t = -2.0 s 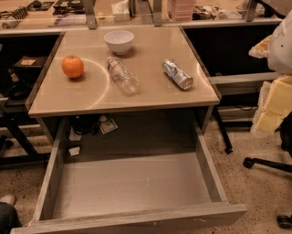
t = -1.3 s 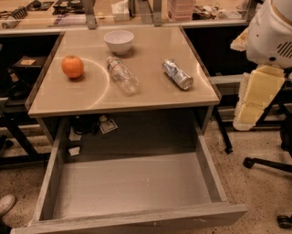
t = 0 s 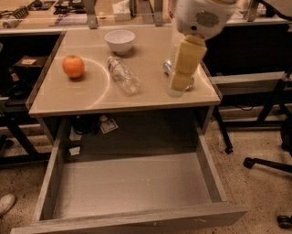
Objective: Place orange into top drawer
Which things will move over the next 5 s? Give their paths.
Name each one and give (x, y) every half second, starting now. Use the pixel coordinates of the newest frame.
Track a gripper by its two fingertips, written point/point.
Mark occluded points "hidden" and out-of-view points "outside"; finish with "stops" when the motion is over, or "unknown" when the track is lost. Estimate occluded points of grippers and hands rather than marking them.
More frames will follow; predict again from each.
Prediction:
robot gripper: (175, 94)/(172, 25) (151, 82)/(148, 16) (139, 78)/(137, 13) (123, 73)/(122, 11) (105, 68)/(105, 10) (88, 63)/(89, 9) (82, 58)/(84, 6) (72, 58)/(74, 11) (68, 56)/(70, 11) (63, 57)/(65, 13) (54, 63)/(57, 21)

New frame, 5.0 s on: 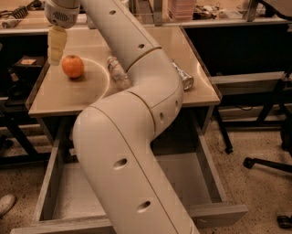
robot gripper: (54, 63)/(57, 21) (56, 68)/(59, 27) (59, 72)/(61, 33) (61, 76)/(64, 37) (63, 77)/(66, 39) (65, 79)/(68, 41) (65, 79)/(69, 42) (68, 80)/(72, 45) (69, 81)/(74, 47) (70, 80)/(74, 50) (71, 77)/(74, 56)

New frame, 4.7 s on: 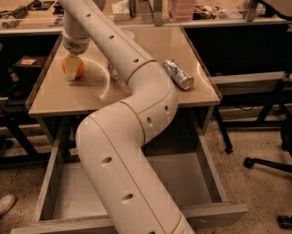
orange: (73, 67) (73, 66) (73, 63) (71, 57) (68, 46) (56, 29) (55, 26) (63, 31) (71, 41) (76, 51) (82, 68)
robot gripper: (70, 79)/(74, 53) (71, 76)/(74, 58) (70, 72)/(74, 57) (68, 66)/(72, 51) (63, 56)/(68, 41) (50, 41)/(55, 23) (49, 39)/(54, 20) (55, 44)/(62, 26) (62, 53)/(69, 35) (66, 63)/(73, 45) (71, 79)/(79, 61)

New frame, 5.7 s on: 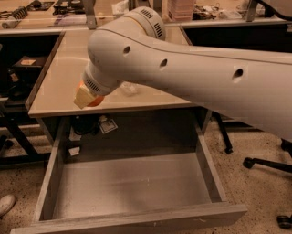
orange: (90, 93) (96, 104) (102, 115) (103, 120) (106, 134) (107, 147) (110, 156) (115, 165) (120, 173) (122, 175) (123, 177)
robot gripper: (78, 105)/(86, 85) (82, 115)/(90, 96) (86, 126)/(94, 107) (87, 132)/(96, 112) (89, 145)/(99, 125) (91, 156)/(100, 138) (95, 165)/(104, 147) (100, 172)/(109, 156) (105, 180)/(114, 164) (108, 182)/(116, 166) (109, 183)/(117, 168)

